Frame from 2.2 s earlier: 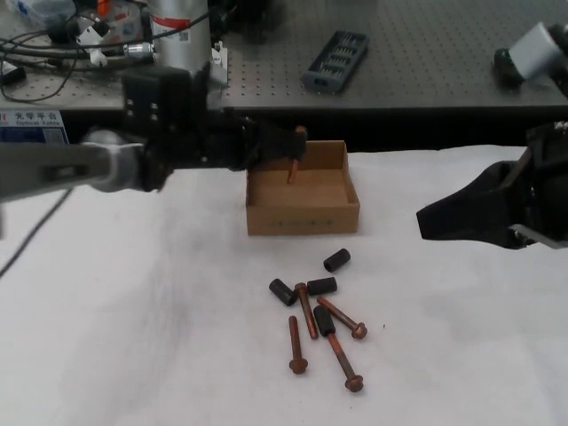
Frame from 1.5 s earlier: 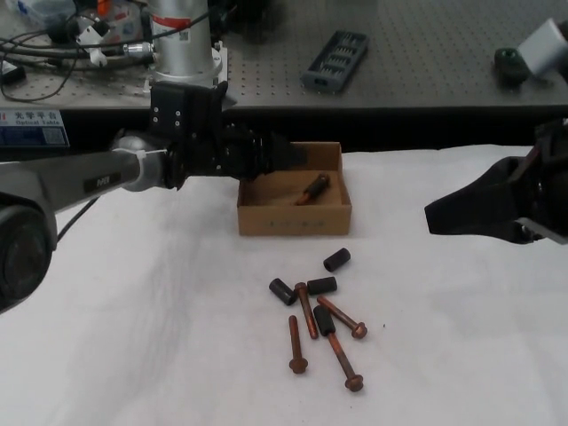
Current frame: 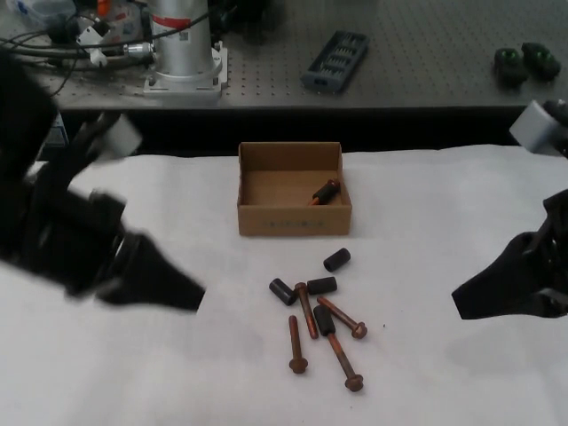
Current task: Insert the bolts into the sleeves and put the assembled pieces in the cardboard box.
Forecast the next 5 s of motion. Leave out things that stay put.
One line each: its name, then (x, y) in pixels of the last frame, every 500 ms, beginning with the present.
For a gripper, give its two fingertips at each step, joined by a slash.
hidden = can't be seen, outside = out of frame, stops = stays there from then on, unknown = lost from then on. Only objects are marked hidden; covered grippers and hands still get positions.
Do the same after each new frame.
copper bolt: (343, 319) (343, 319) (343, 319) (343, 319) (343, 319) (343, 319) (358, 319) (362, 316) (365, 313) (363, 309) (353, 303)
left gripper: (198, 302)/(200, 293) (154, 331)/(156, 323) (137, 323)/(138, 316) (137, 323)/(138, 316) (126, 316)/(128, 309) (127, 328)/(130, 321) (127, 328)/(130, 321) (124, 306)/(126, 298) (121, 278)/(122, 269) (119, 261)/(120, 252) (119, 261)/(120, 251)
right gripper: (461, 311)/(455, 299) (424, 302)/(423, 286) (339, 312)/(346, 300) (340, 322)/(350, 311) (342, 337)/(357, 319) (343, 334)/(353, 321) (362, 331)/(368, 319) (369, 325)/(369, 313) (374, 316)/(367, 307) (373, 307)/(361, 300) (363, 297)/(351, 293)

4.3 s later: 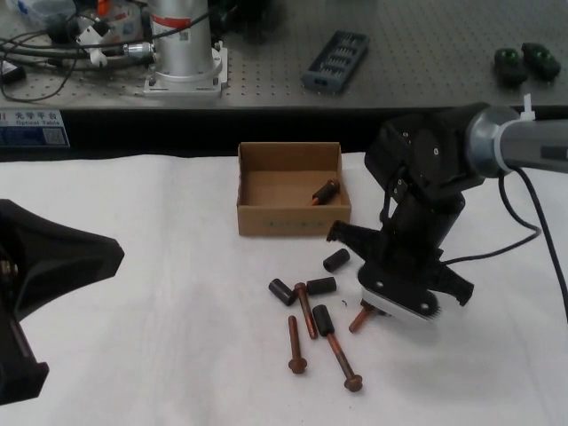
copper bolt: (367, 311) (357, 305) (348, 300) (364, 304) stops
right gripper: (376, 311)/(366, 303) (367, 301)/(355, 296) (358, 291)/(344, 288) (382, 300)/(359, 284) (362, 284)/(335, 271) (376, 291)/(346, 277) (390, 297)/(357, 284) (386, 295)/(353, 281) (387, 283)/(358, 267) (387, 299)/(357, 282) (382, 310)/(354, 293)

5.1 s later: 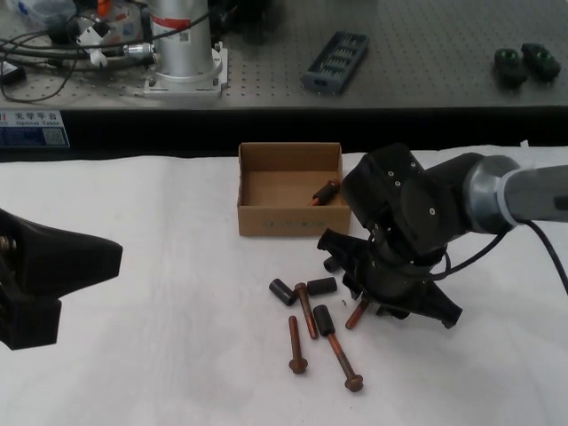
copper bolt: (364, 304) (356, 308) (378, 306) (445, 294) (513, 281) (541, 315) stops
left gripper: (119, 264)/(120, 256) (119, 264)/(120, 255) (142, 269)/(141, 257) (199, 281)/(194, 264) (257, 294)/(247, 270) (269, 301)/(284, 281) (269, 305)/(293, 293) (268, 306)/(297, 283) (270, 302)/(301, 274) (273, 305)/(298, 280) (276, 304)/(295, 284)
right gripper: (381, 311)/(353, 295) (367, 310)/(348, 300) (383, 303)/(371, 295) (443, 286)/(436, 275) (503, 269)/(501, 255) (533, 305)/(532, 291) stops

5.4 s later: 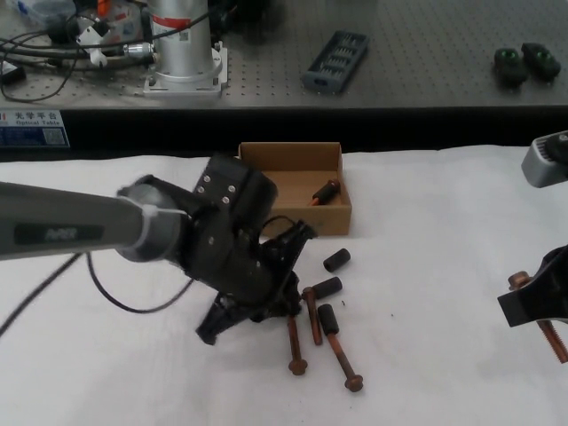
copper bolt: (541, 317) (462, 265) (354, 174) (284, 184) (282, 175) (281, 172) (281, 164) (284, 150) (289, 133) (286, 156) (283, 159)
black sleeve: (288, 304) (248, 243) (260, 285) (265, 268) (270, 245) (273, 245) (274, 231) (276, 212) (276, 187) stops
left gripper: (280, 311)/(295, 296) (254, 245)/(252, 231) (266, 291)/(266, 277) (270, 275)/(270, 262) (275, 252)/(275, 239) (279, 251)/(279, 239) (280, 236)/(279, 224) (283, 216)/(281, 205) (284, 189)/(280, 180) stops
right gripper: (530, 306)/(531, 291) (450, 254)/(453, 239) (344, 154)/(348, 157) (273, 160)/(277, 168) (271, 151)/(276, 159) (270, 147)/(274, 155) (271, 139)/(276, 147) (275, 124)/(279, 132) (286, 109)/(290, 117) (280, 134)/(284, 140) (276, 137)/(284, 144)

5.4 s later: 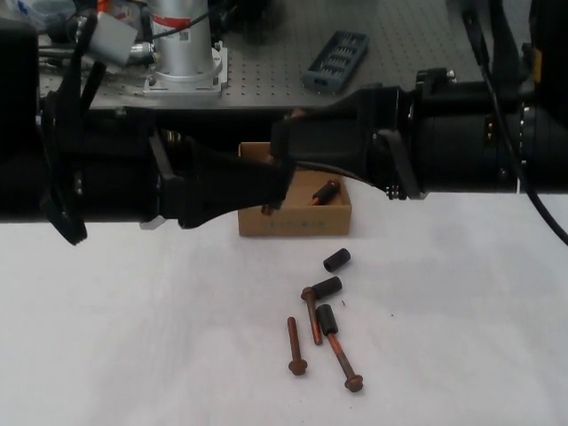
copper bolt: (281, 162) (291, 146) (301, 131) (311, 116) (304, 155) (296, 194) (300, 196) stops
black sleeve: (279, 185) (290, 159) (302, 134) (314, 109) (306, 151) (297, 193) (301, 195) stops
left gripper: (287, 186)/(283, 178) (298, 162)/(293, 153) (309, 137)/(303, 128) (319, 113)/(313, 104) (312, 141)/(297, 129) (305, 170)/(281, 154) (276, 176)/(265, 140) (243, 199)/(243, 150) (199, 283)/(201, 257) (166, 331)/(169, 320) (150, 327)/(154, 316)
right gripper: (273, 139)/(284, 147) (334, 155)/(342, 158) (395, 170)/(401, 168) (456, 185)/(459, 178) (458, 188)/(460, 181) (460, 190)/(461, 183) (459, 190)/(461, 183) (458, 205)/(459, 197) (455, 274)/(453, 264) (426, 323)/(430, 310) (361, 341)/(381, 324)

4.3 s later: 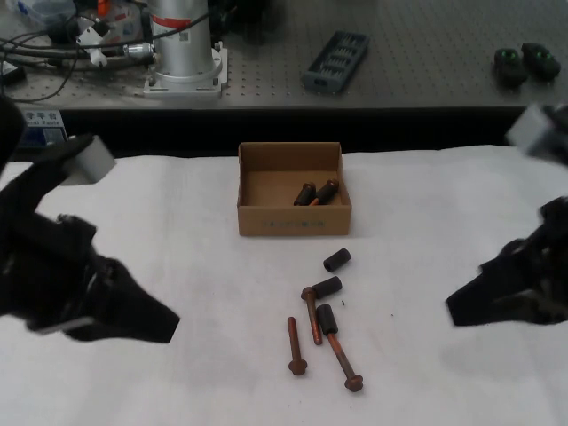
copper bolt: (344, 362) (344, 362) (344, 362) (341, 364) (343, 363) (349, 360) (365, 354) (378, 348) (372, 342) (378, 337) (381, 335)
left gripper: (172, 333)/(176, 321) (156, 329)/(160, 318) (145, 322)/(148, 312) (148, 304)/(151, 294) (149, 300)/(152, 290) (149, 300)/(152, 290) (149, 300)/(152, 290) (153, 282)/(155, 271) (156, 266)/(159, 253) (158, 259)/(160, 246) (158, 257)/(161, 244)
right gripper: (453, 316)/(449, 304) (387, 334)/(400, 318) (334, 354)/(361, 335) (334, 383)/(360, 364) (339, 388)/(359, 369) (347, 376)/(361, 366) (366, 368)/(377, 357) (384, 356)/(385, 342) (379, 344)/(373, 335) (386, 334)/(373, 333) (393, 331)/(367, 328)

